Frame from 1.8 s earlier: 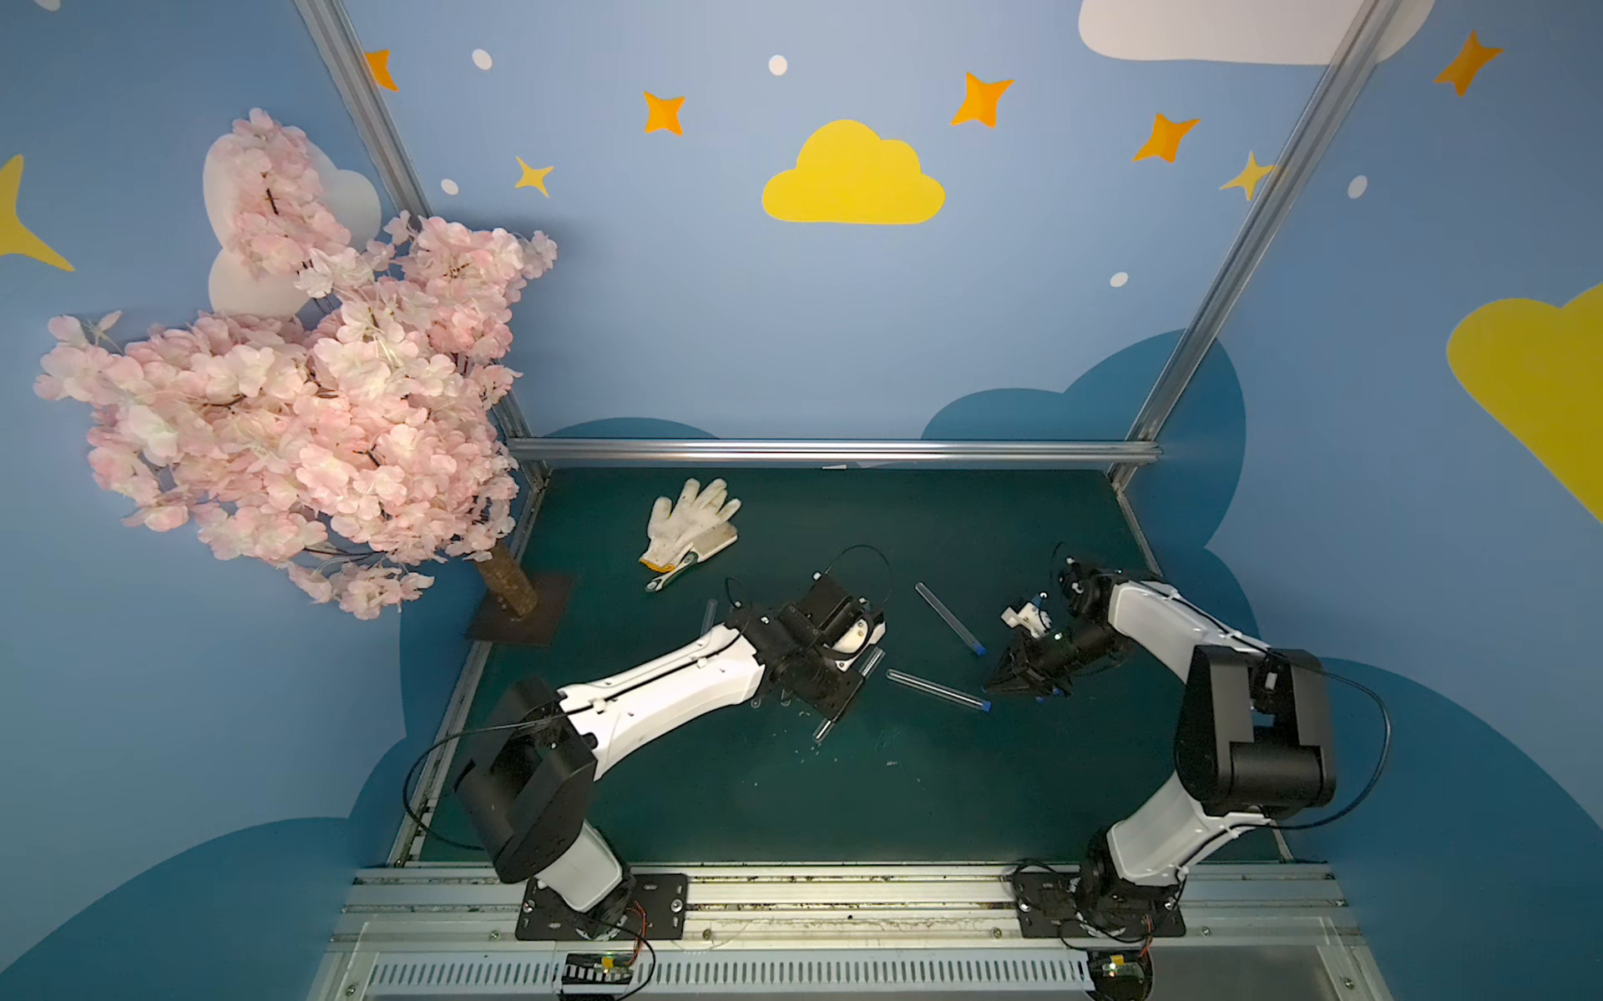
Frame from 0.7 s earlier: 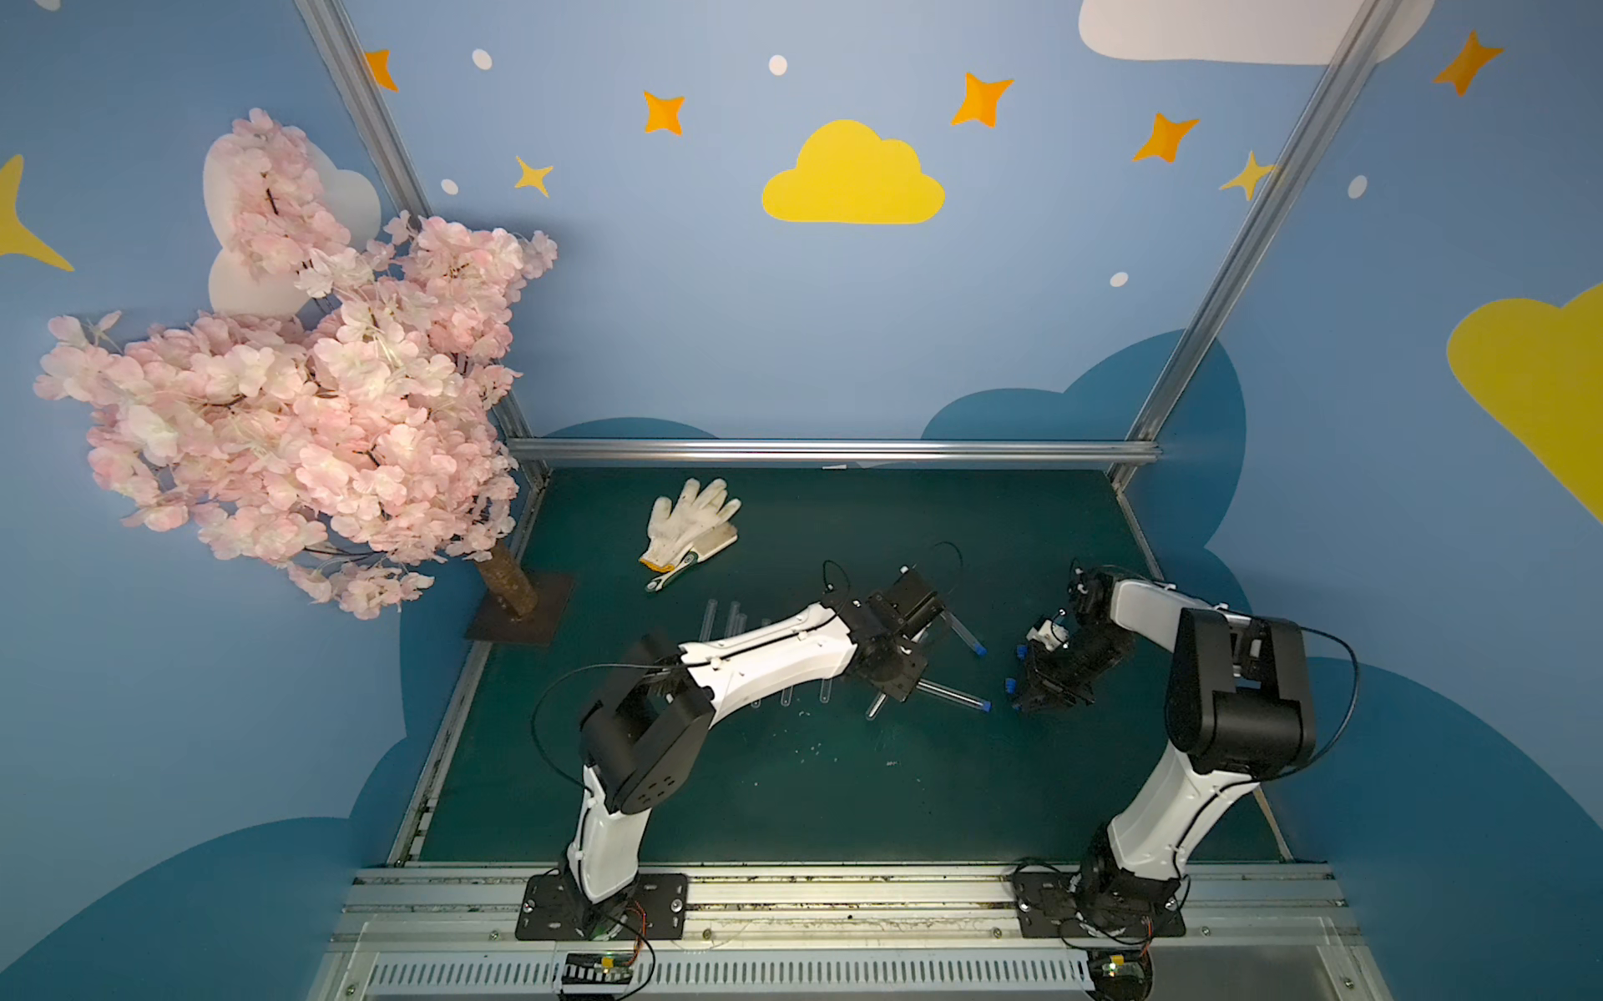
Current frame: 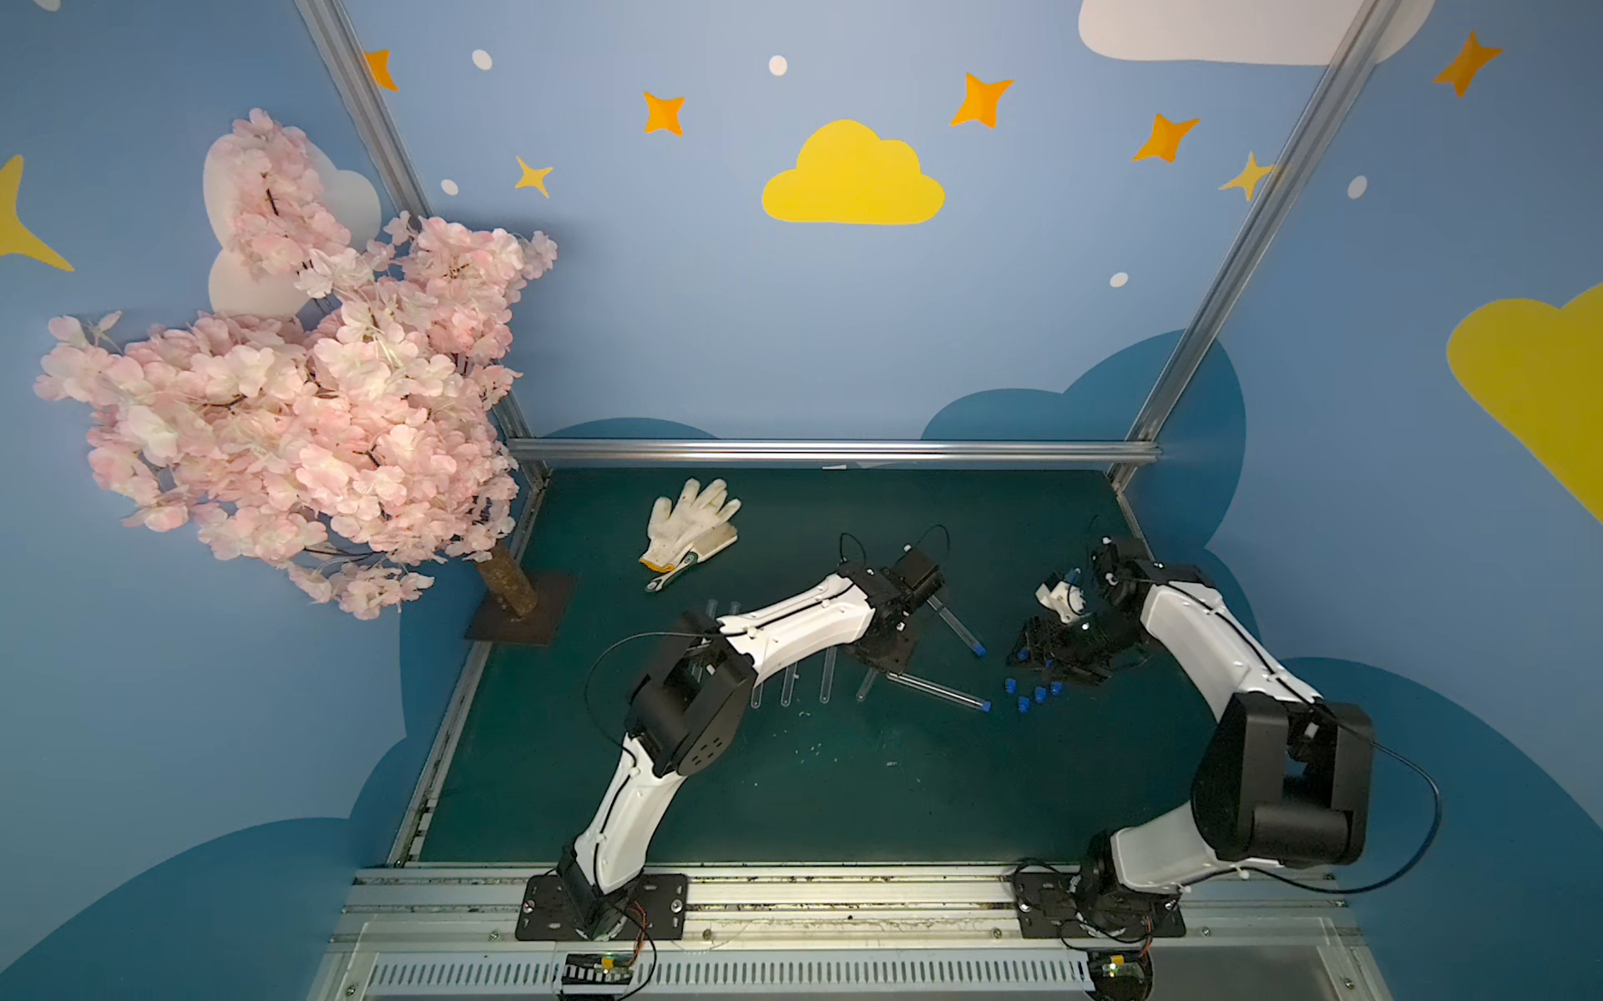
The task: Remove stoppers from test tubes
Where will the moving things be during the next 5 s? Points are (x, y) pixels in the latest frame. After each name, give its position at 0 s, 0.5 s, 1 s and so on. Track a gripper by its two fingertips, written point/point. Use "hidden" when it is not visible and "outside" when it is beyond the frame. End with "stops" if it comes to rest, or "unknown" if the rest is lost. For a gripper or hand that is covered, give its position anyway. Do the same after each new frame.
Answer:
clear test tube: (934, 688) (934, 688) (934, 688) (934, 688) (934, 688) (934, 688) (934, 689) (934, 692) (931, 703) (925, 720) (922, 727)
left gripper: (869, 663)/(882, 668) (857, 661)/(869, 664) (846, 661)/(867, 665) (854, 659)/(877, 666) (910, 677)/(924, 669) (941, 693)/(950, 677) (947, 704)/(954, 686) (947, 705)/(952, 689) (941, 713)/(943, 699) (931, 726)/(929, 713) (929, 731)/(926, 720)
right gripper: (1009, 658)/(1017, 668) (1001, 650)/(1011, 662) (997, 640)/(1009, 655) (1003, 626)/(1013, 641) (1033, 625)/(1044, 646) (1050, 627)/(1063, 654) (1053, 628)/(1065, 656) stops

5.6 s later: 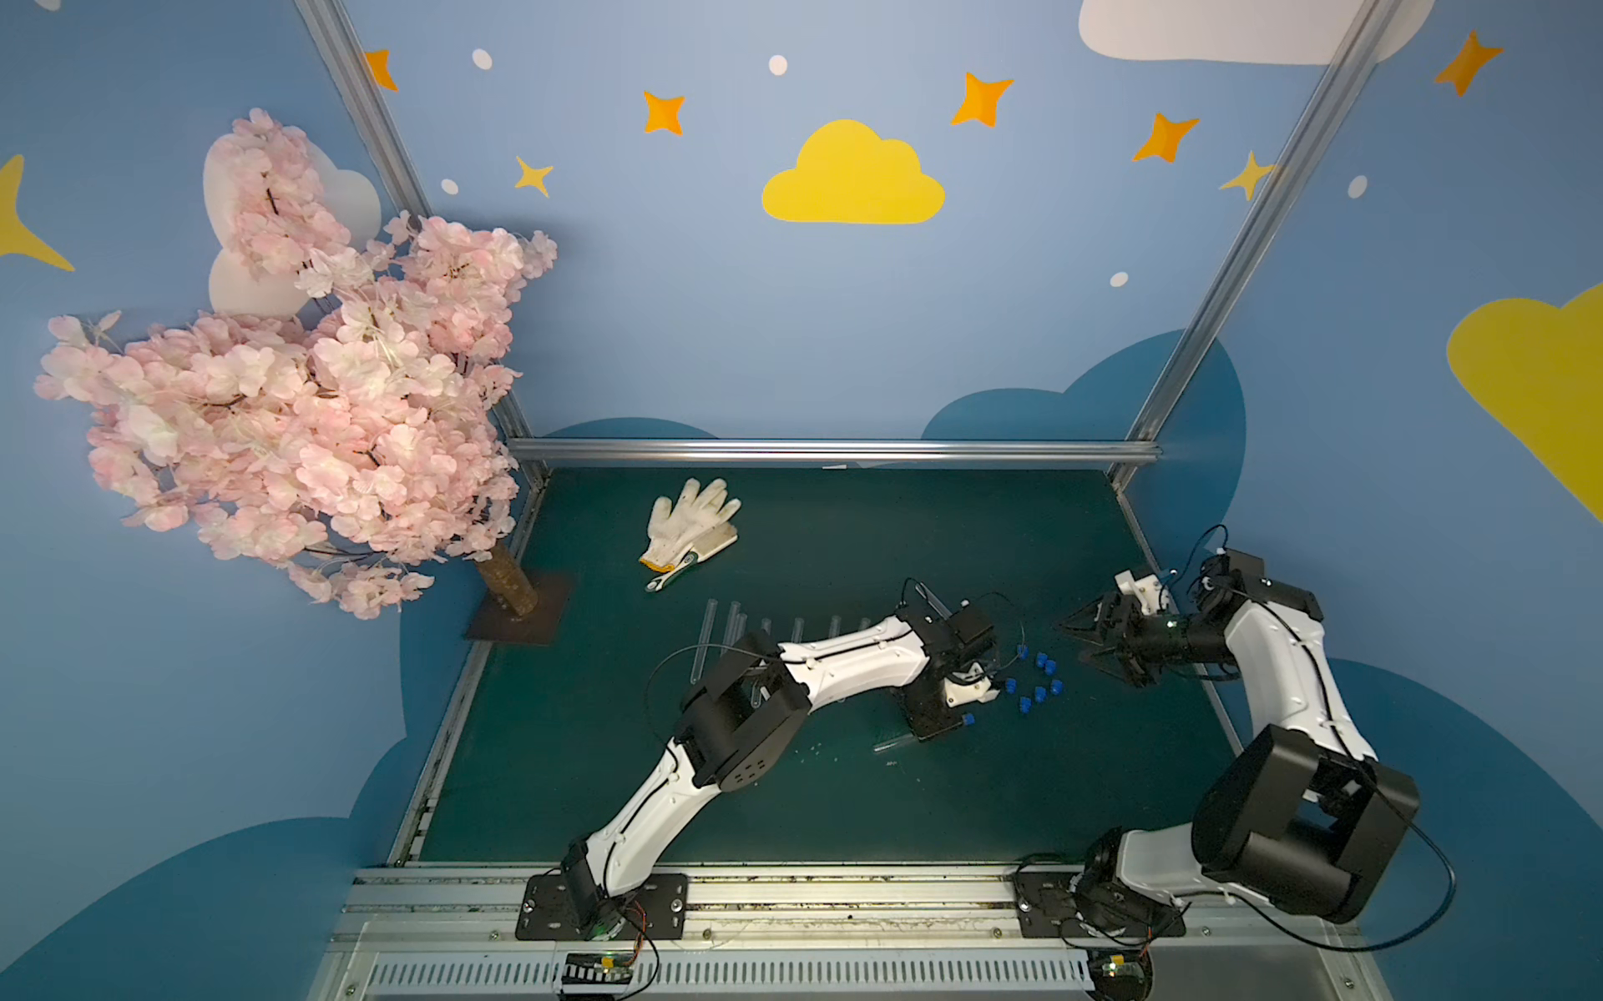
clear test tube: (919, 733) (903, 726) (885, 705) (884, 700) (889, 698) (894, 696) (895, 696) (896, 696) (892, 700) (886, 706) (879, 706)
blue stopper: (967, 718) (948, 701) (925, 672) (924, 664) (929, 661) (934, 658) (935, 658) (937, 658) (940, 655) (945, 652) (961, 660)
left gripper: (929, 736)/(924, 726) (911, 727)/(905, 717) (889, 709)/(881, 699) (885, 705)/(878, 696) (889, 704)/(881, 696) (892, 703)/(884, 696) (893, 703)/(885, 696) (894, 703)/(886, 696) (890, 708)/(882, 700) (884, 713)/(876, 706) (877, 714)/(869, 706)
right gripper: (1065, 626)/(1077, 653) (1046, 628)/(1058, 655) (997, 635)/(1007, 659) (961, 642)/(968, 661) (946, 645)/(954, 664) (932, 648)/(939, 666) (932, 650)/(939, 665) (932, 653)/(939, 663) (936, 650)/(944, 660) (942, 645)/(950, 655) (958, 653)/(966, 663)

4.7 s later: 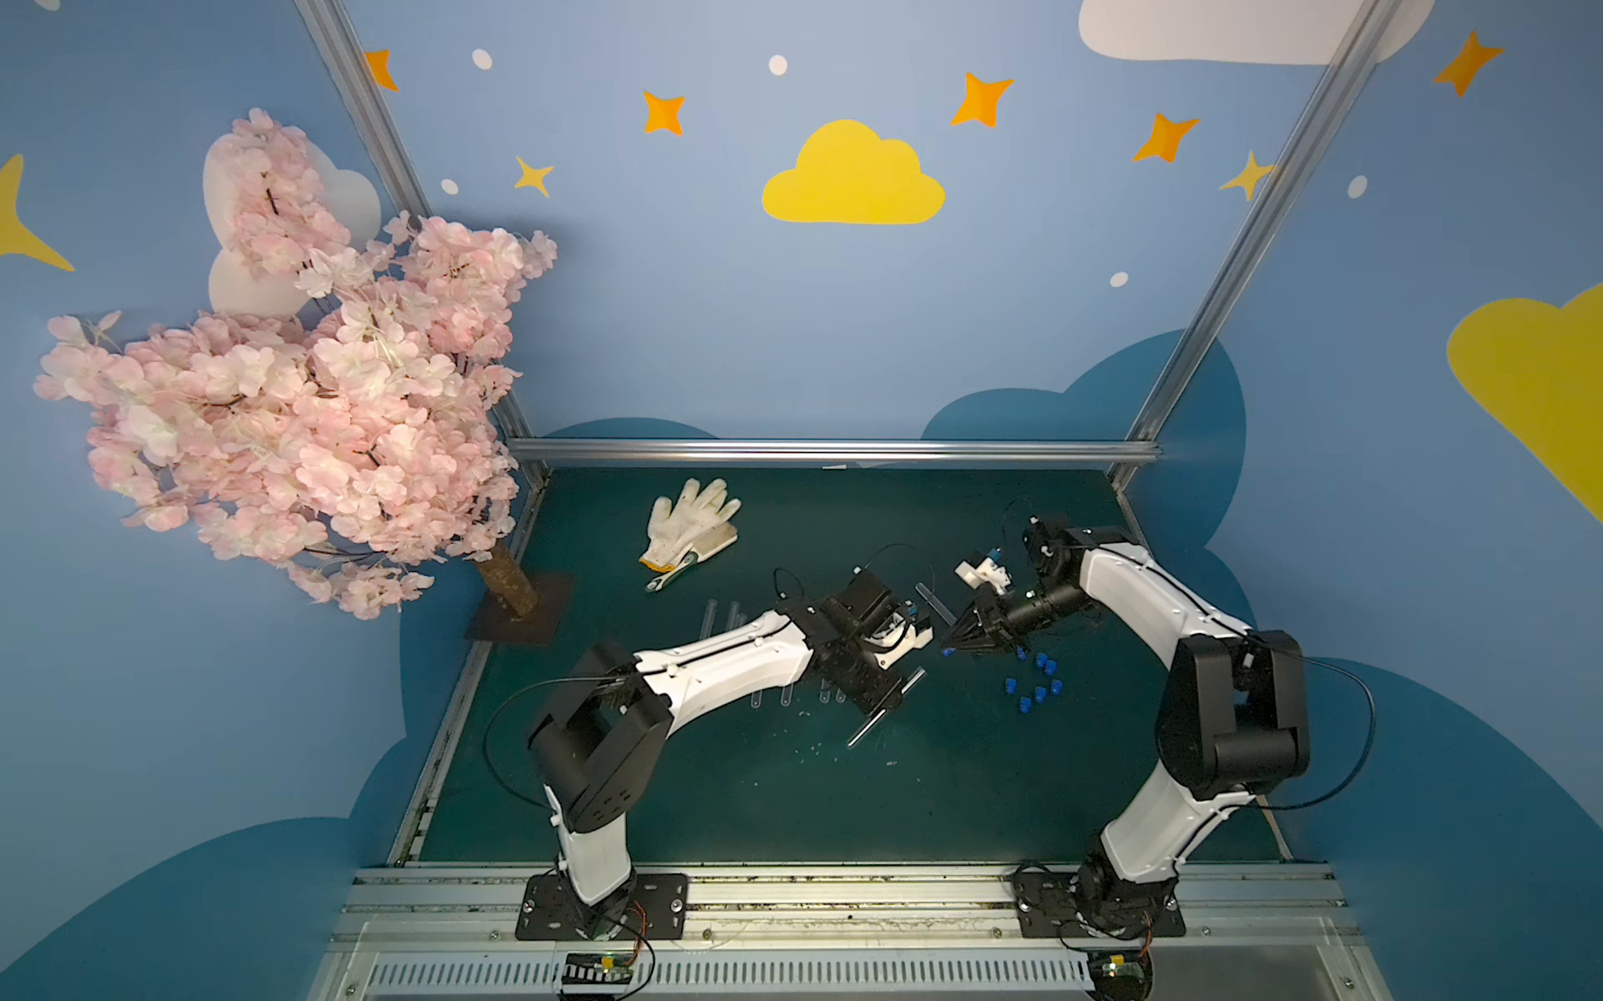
blue stopper: (947, 651) (970, 667) (989, 687) (998, 699) (996, 694) (996, 695) (998, 699) stops
left gripper: (882, 716)/(874, 708) (874, 712)/(865, 705) (884, 703)/(874, 696) (895, 695)/(885, 687) (893, 693)/(878, 684) (900, 689)/(880, 679) (897, 680)/(877, 670) (882, 693)/(866, 683) (859, 700)/(850, 686) (850, 685)/(847, 668) (842, 671)/(840, 653)
right gripper: (944, 643)/(952, 653) (968, 659)/(975, 669) (986, 679)/(994, 688) (993, 692)/(1003, 700) (988, 688)/(1003, 697) (983, 666)/(1001, 676) (983, 643)/(1001, 653) (971, 628)/(991, 636) (943, 608)/(963, 603) (929, 605)/(949, 596) (929, 604)/(944, 596)

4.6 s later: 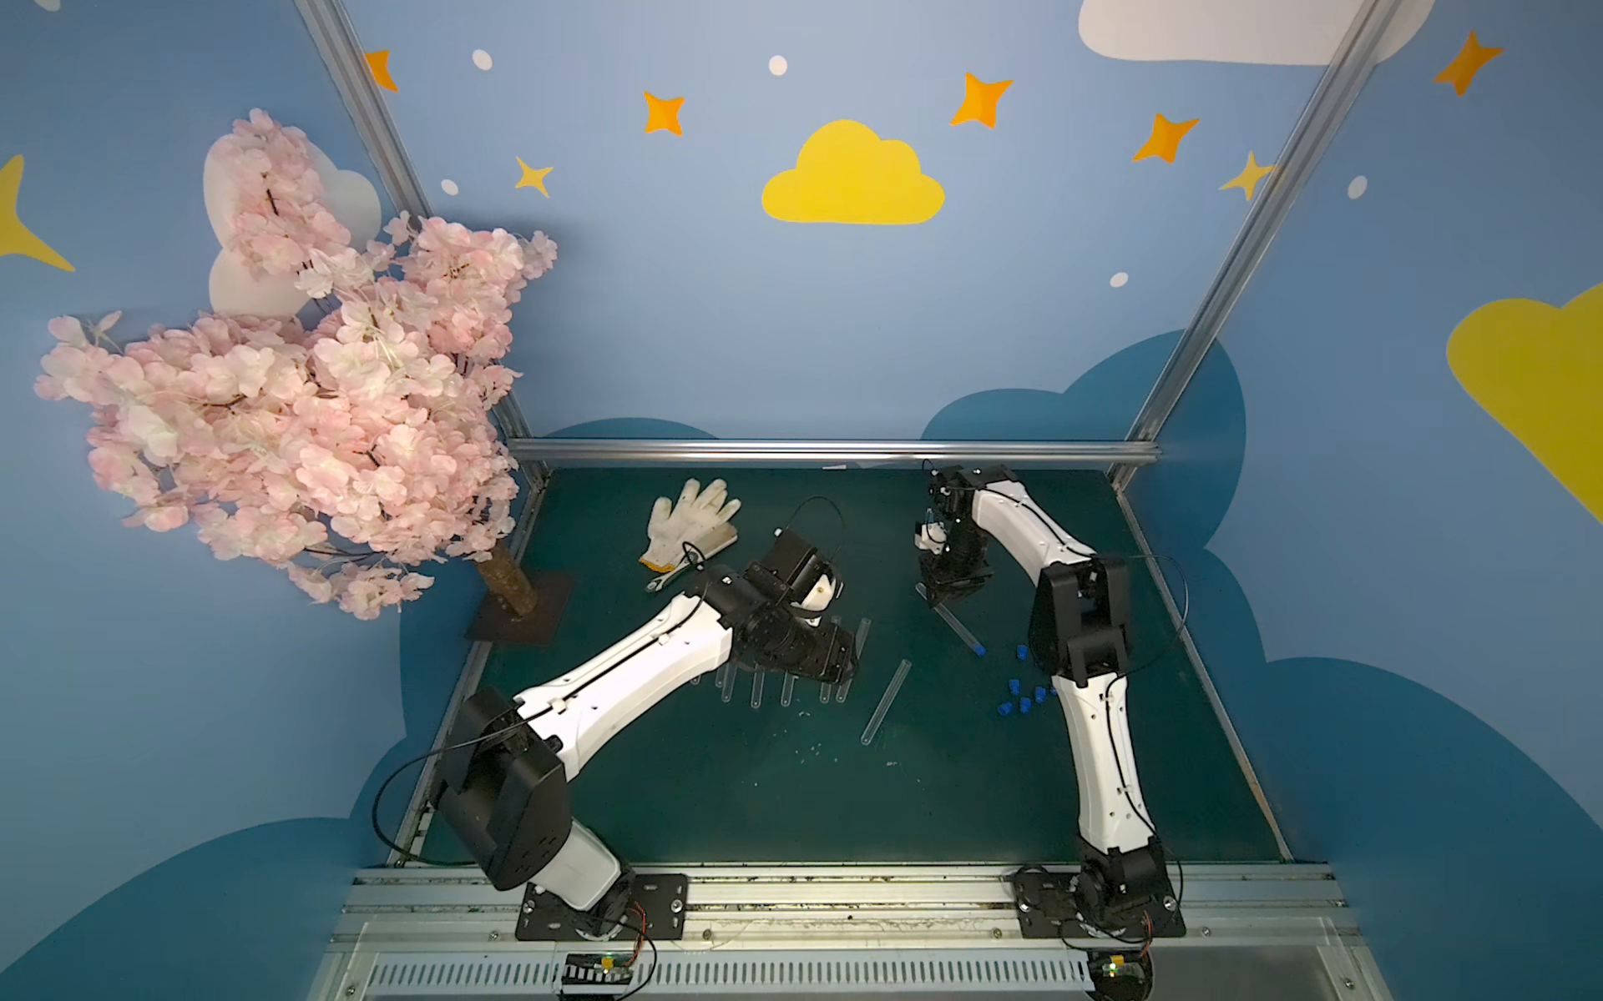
clear test tube: (947, 616) (948, 619) (949, 627) (946, 652) (930, 707) (892, 761) (876, 781) stops
blue stopper: (977, 648) (975, 651) (976, 659) (980, 685) (974, 741) (941, 786) (926, 799) (924, 802) hidden hidden hidden
left gripper: (849, 681)/(847, 663) (840, 668)/(839, 651) (830, 661)/(830, 643) (822, 663)/(822, 645) (806, 661)/(806, 641) (749, 656)/(749, 634) (732, 652)/(732, 629) (736, 637)/(735, 615) (741, 643)/(741, 621) (745, 665)/(749, 642) (749, 686)/(756, 663)
right gripper: (927, 606)/(947, 596) (930, 604)/(944, 596) (931, 610)/(941, 603) (925, 638)/(935, 630) (908, 697)/(916, 687) (870, 755)/(875, 745) (852, 778)/(857, 766) (851, 787)/(859, 772) (858, 792)/(867, 776) (870, 794)/(877, 779) (882, 796)/(887, 783)

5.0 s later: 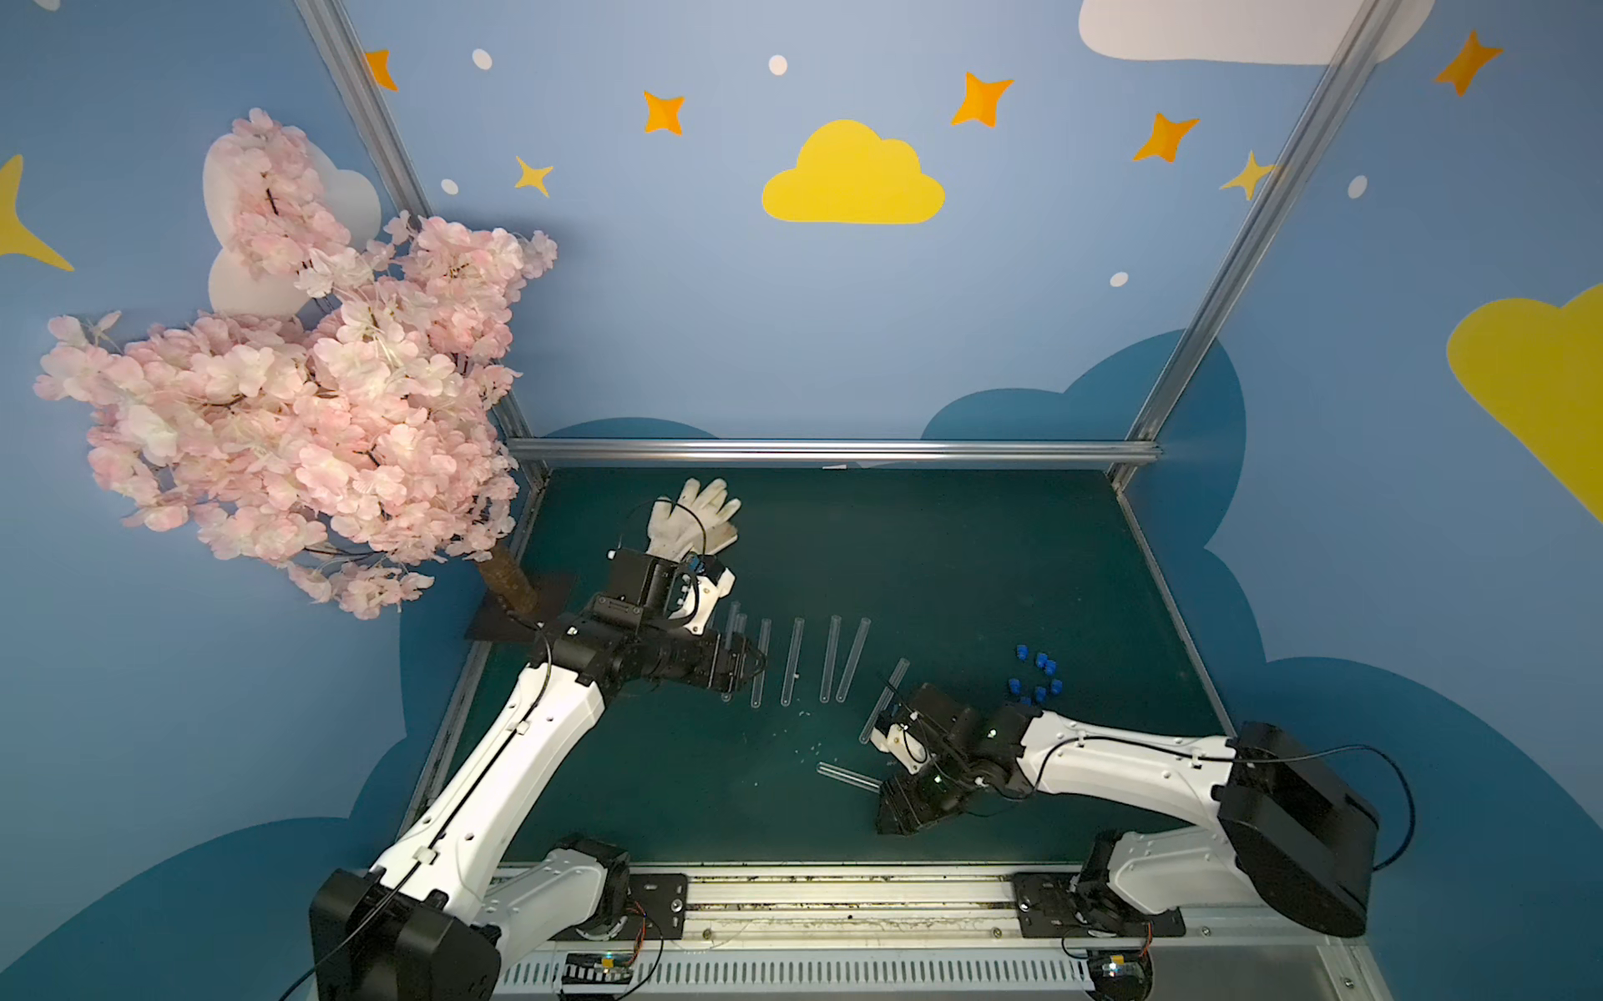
left gripper: (749, 686)/(756, 663) (782, 729)/(798, 711) (815, 754)/(833, 739) (850, 770)/(867, 755) (882, 782)/(894, 763) (894, 775)/(903, 755) (892, 767)/(898, 748) (893, 766)/(898, 748) (894, 766)/(896, 751) (892, 766)/(892, 753) (885, 772)/(885, 760)
right gripper: (882, 796)/(887, 783) (892, 769)/(897, 756) (898, 763)/(903, 749) (929, 717)/(934, 698) (1005, 711)/(1012, 691) (1044, 713)/(1051, 693) (1045, 711)/(1053, 691) (1046, 709)/(1054, 689) stops

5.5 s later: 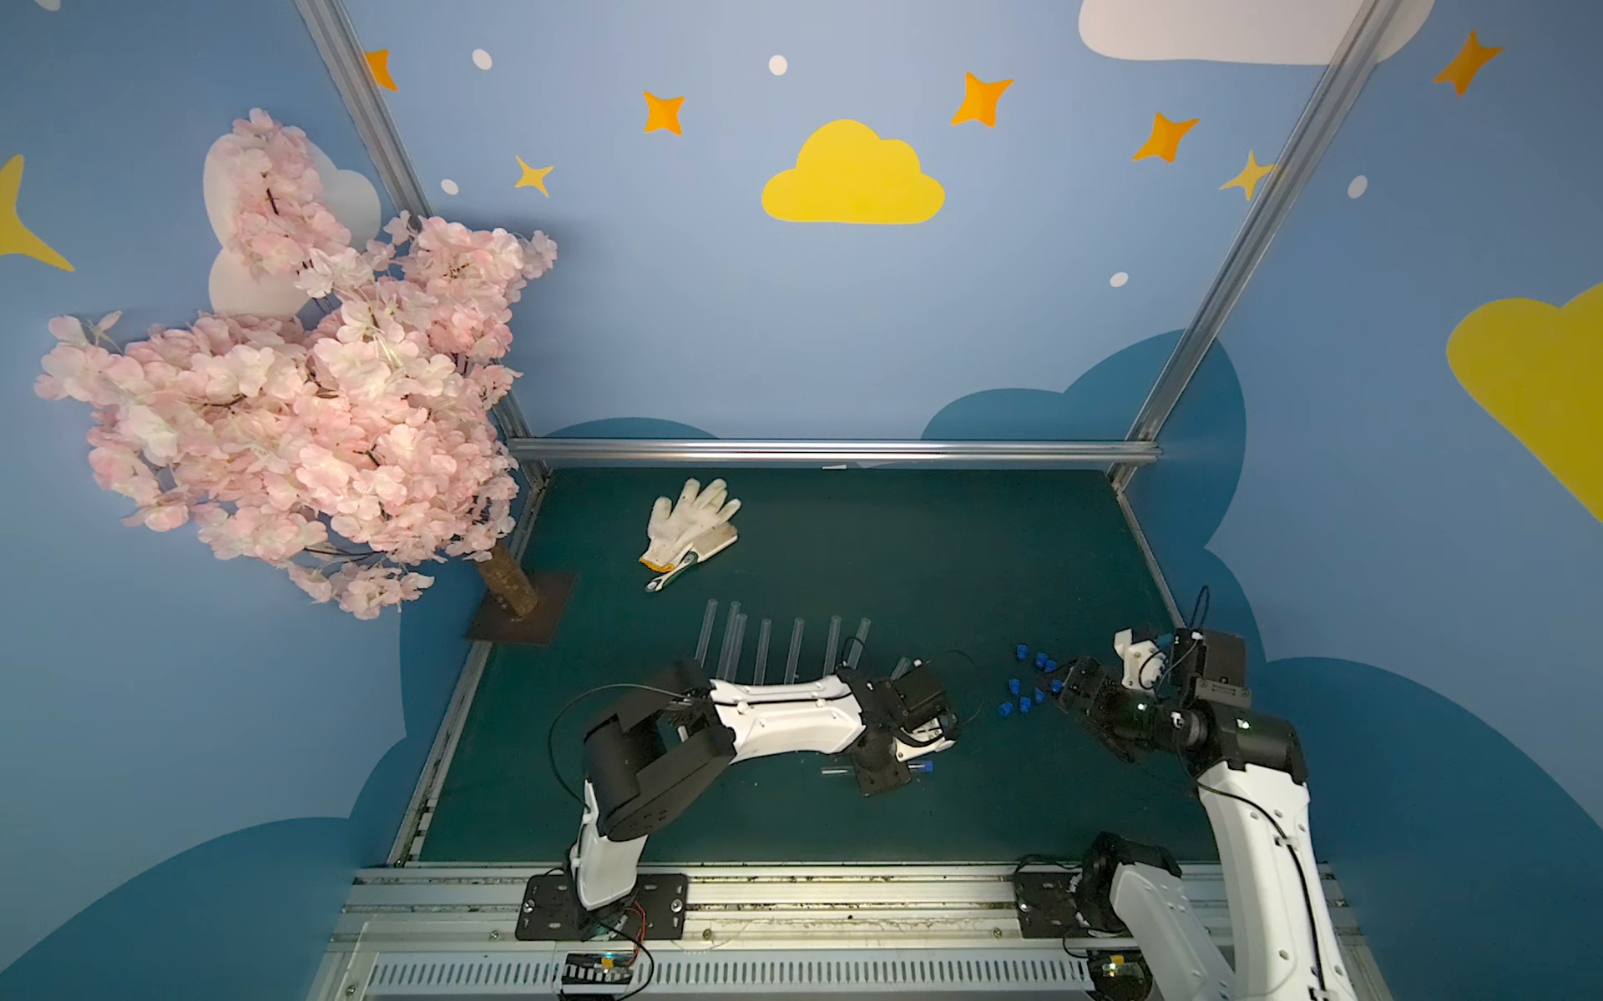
clear test tube: (874, 768) (862, 781) (855, 733) (856, 723) (857, 719) stops
blue stopper: (924, 766) (912, 768) (901, 704) (901, 689) (900, 682) (901, 679) stops
left gripper: (884, 773)/(884, 761) (874, 783)/(872, 773) (860, 737)/(853, 729) (859, 728)/(851, 721) stops
right gripper: (1052, 693)/(1059, 673) (1052, 693)/(1059, 673) (1000, 687)/(1003, 665) (941, 678)/(942, 657) (907, 680)/(905, 662) stops

